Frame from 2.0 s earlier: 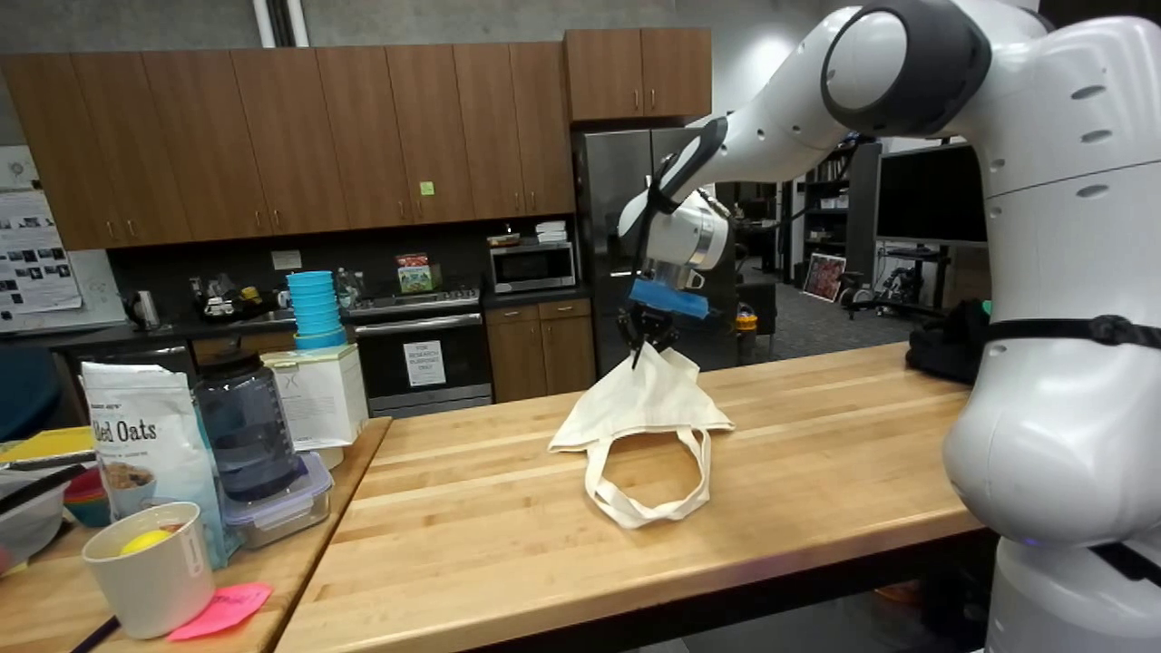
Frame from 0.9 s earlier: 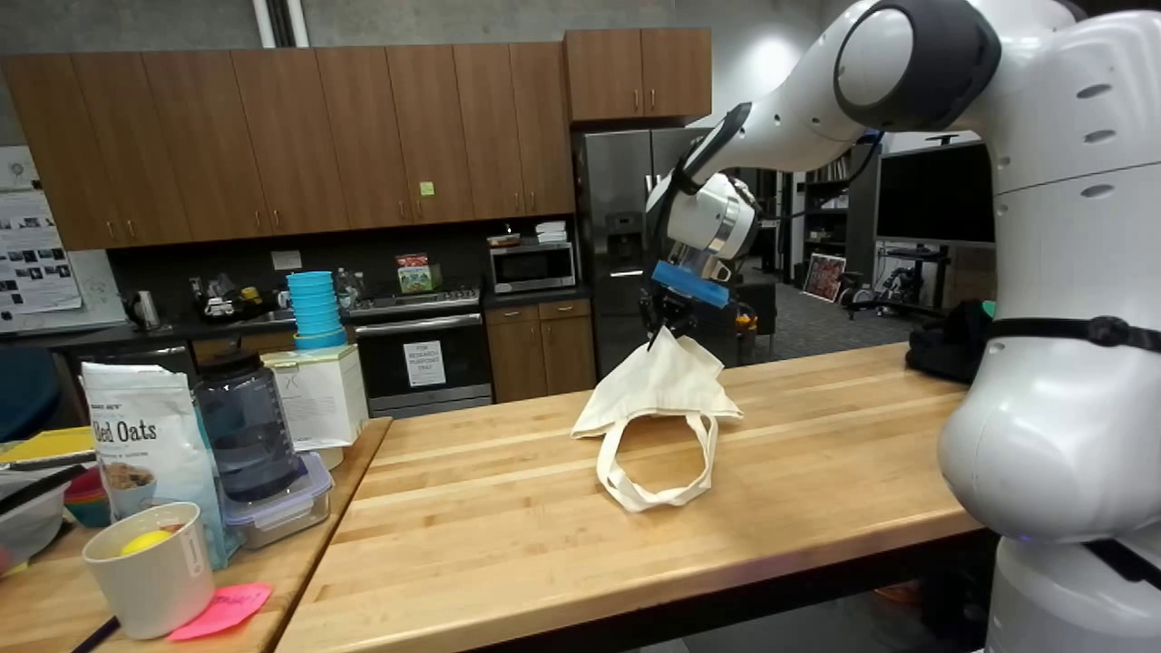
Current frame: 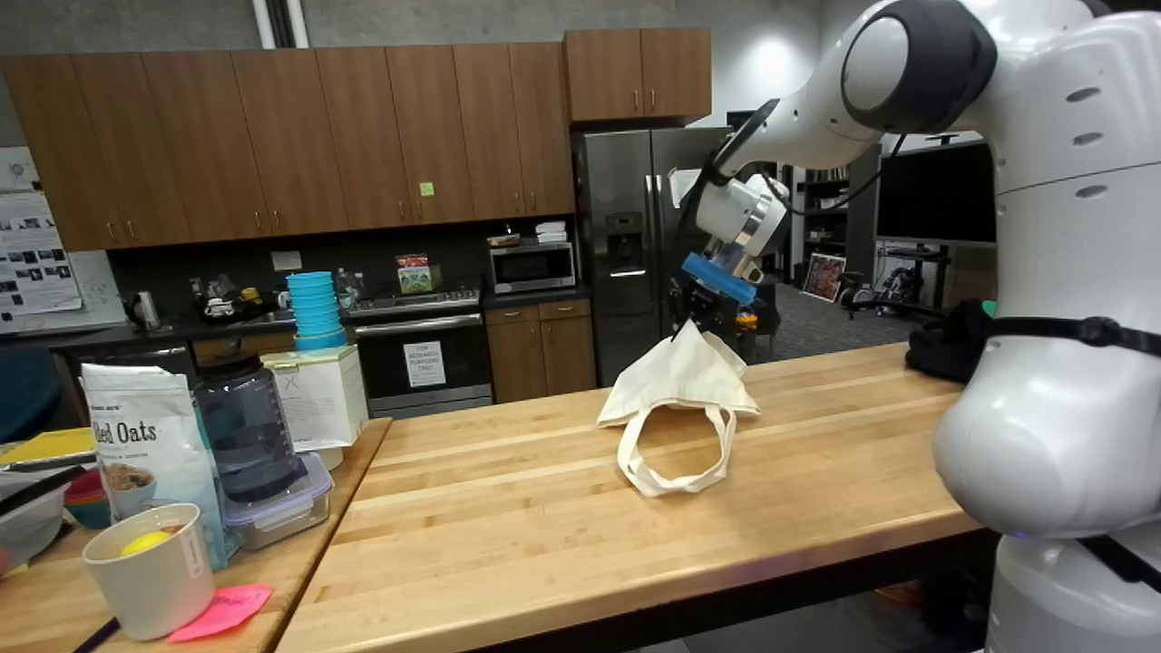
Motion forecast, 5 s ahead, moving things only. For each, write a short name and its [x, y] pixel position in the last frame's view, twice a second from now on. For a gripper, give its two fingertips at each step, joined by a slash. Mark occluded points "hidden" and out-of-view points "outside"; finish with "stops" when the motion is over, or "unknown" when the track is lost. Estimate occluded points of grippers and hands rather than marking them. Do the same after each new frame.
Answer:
cream canvas tote bag: [678, 394] [696, 387] [711, 381] [724, 377] [721, 378] [705, 382] [685, 391] [670, 399] [655, 404] [638, 413] [630, 421]
gripper: [675, 345]/[674, 344] [693, 339]/[692, 338] [707, 334]/[706, 333] [723, 328]/[722, 327] [725, 331]/[724, 330] [697, 334]/[696, 333] [672, 343]/[671, 342] [657, 353]/[656, 353] [638, 360]/[637, 360] [620, 365]/[618, 365] [602, 371]/[601, 371]

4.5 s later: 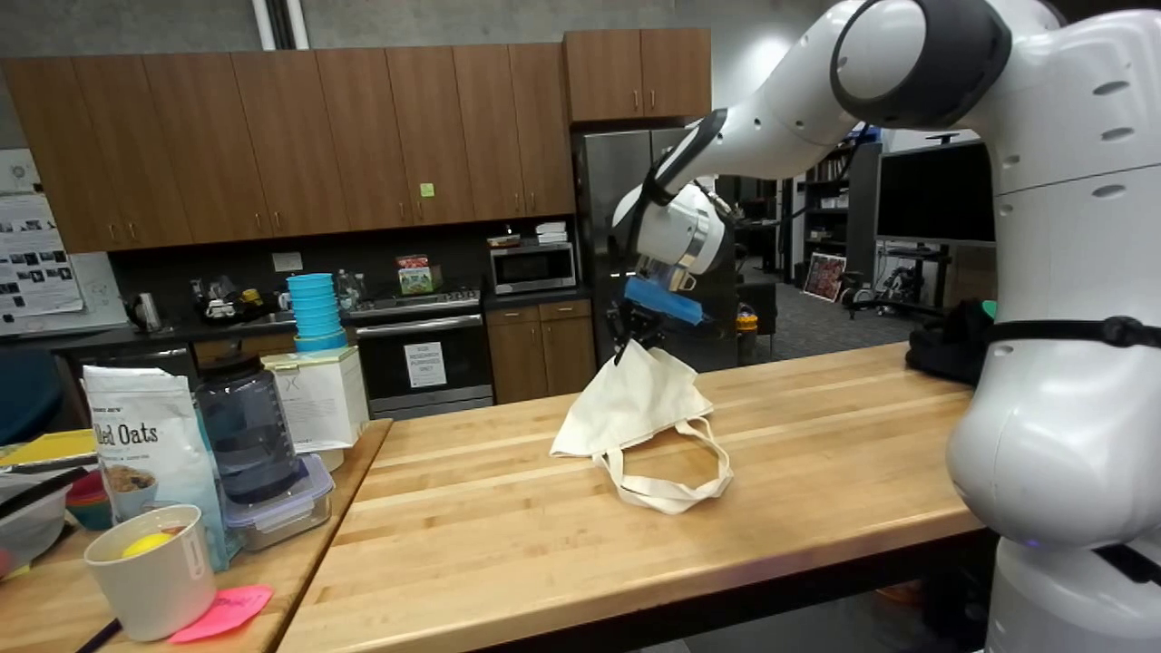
cream canvas tote bag: [637, 414] [630, 421] [623, 429] [629, 434] [639, 439] [648, 444] [660, 441] [672, 439] [682, 434] [691, 428] [702, 420]
gripper: [618, 366]/[617, 365] [602, 371]/[600, 371] [605, 382]/[604, 382] [620, 390]/[619, 390] [635, 398]/[634, 398] [645, 408]/[644, 407] [662, 408]/[660, 408] [672, 407]/[671, 406] [680, 400]/[679, 399] [690, 392]/[688, 391] [702, 384]/[701, 383]

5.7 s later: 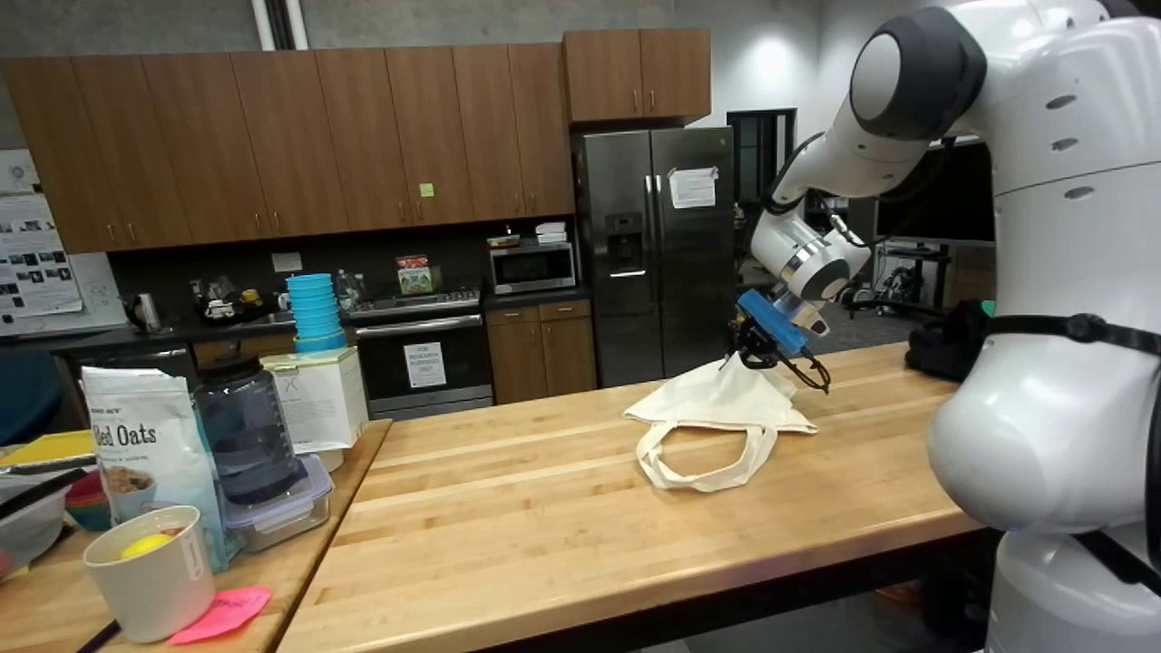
cream canvas tote bag: [718, 410] [730, 405] [734, 402] [737, 400] [734, 395] [722, 390] [704, 383] [684, 381] [672, 382] [662, 387] [651, 392]
gripper: [722, 375]/[722, 373] [734, 373]/[733, 372] [737, 367]/[736, 365] [742, 367]/[742, 366] [736, 358]/[735, 357] [720, 350]/[719, 349] [699, 339]/[698, 338] [672, 332]/[671, 331] [660, 333]/[658, 332] [642, 339]/[641, 338] [631, 345]/[630, 344]

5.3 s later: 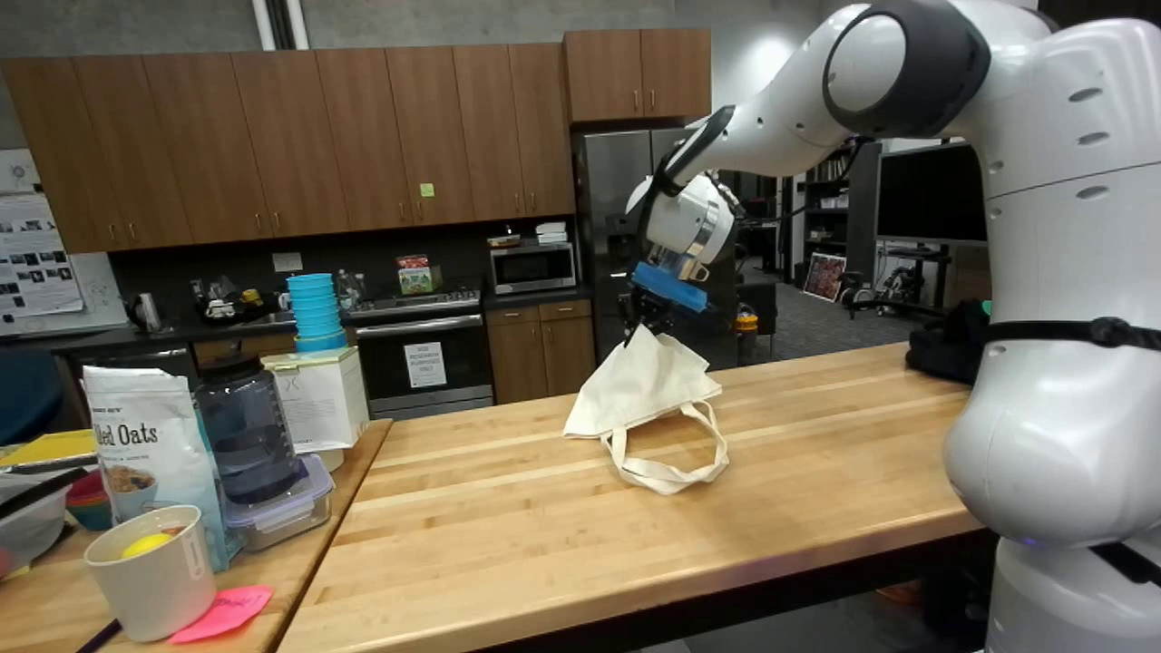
cream canvas tote bag: [646, 395] [638, 401] [632, 405] [630, 407] [630, 410] [631, 416] [635, 420] [638, 423] [643, 427] [652, 428] [666, 424]
gripper: [627, 349]/[626, 348] [619, 355]/[618, 355] [614, 360]/[612, 359] [612, 361]/[611, 361] [611, 364]/[610, 363] [617, 371]/[615, 370] [626, 374]/[624, 374] [632, 380]/[630, 380] [638, 387]/[636, 386] [649, 389]/[648, 388] [665, 383]/[663, 383]

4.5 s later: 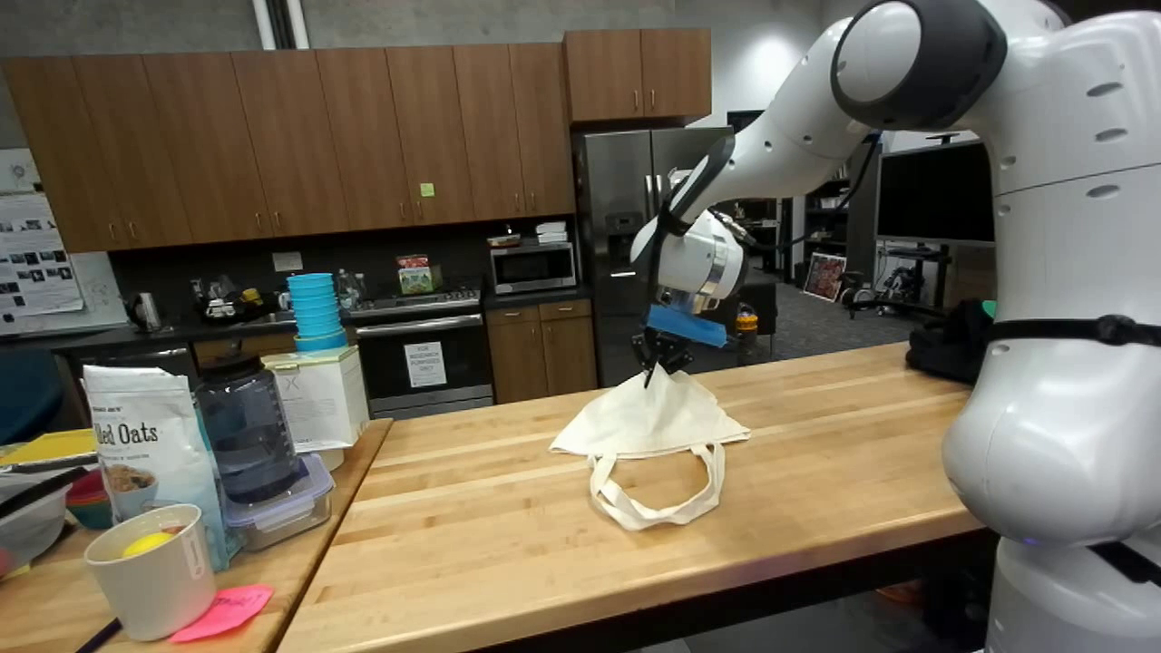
cream canvas tote bag: [651, 428] [665, 424] [677, 417] [687, 409] [695, 399] [702, 390] [709, 386] [710, 385] [707, 383] [700, 382] [686, 382]
gripper: [648, 389]/[647, 388] [664, 384]/[662, 383] [676, 377]/[674, 376] [685, 368]/[683, 367] [696, 356]/[695, 355] [702, 347]/[701, 347] [708, 342]/[707, 341] [708, 340]/[707, 339] [703, 338]/[702, 338] [696, 335]/[694, 334] [676, 334]/[675, 333]

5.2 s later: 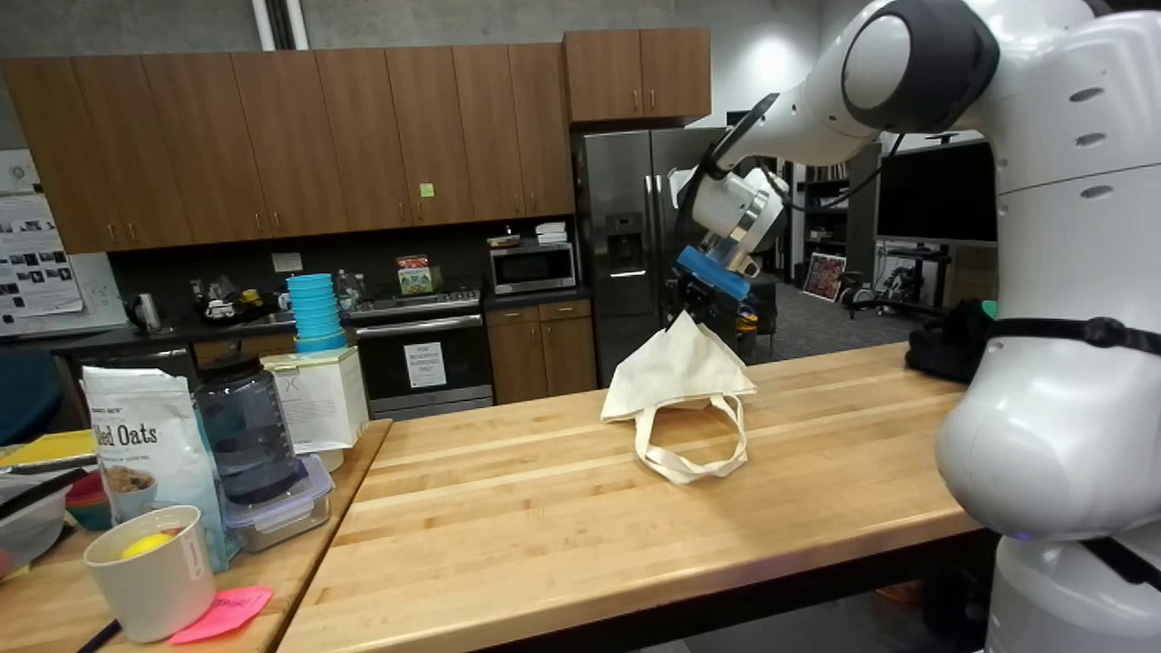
cream canvas tote bag: [680, 383] [667, 387] [656, 391] [650, 393] [648, 395] [645, 397] [644, 397] [642, 398] [639, 401] [632, 408] [625, 411]
gripper: [669, 335]/[668, 334] [652, 338]/[651, 338] [640, 343]/[639, 342] [635, 345]/[634, 344] [632, 347]/[630, 346] [628, 348]/[626, 348] [627, 348]/[625, 348] [625, 349]/[624, 348] [620, 353]/[619, 352] [612, 360]/[610, 360] [604, 364]/[602, 363]

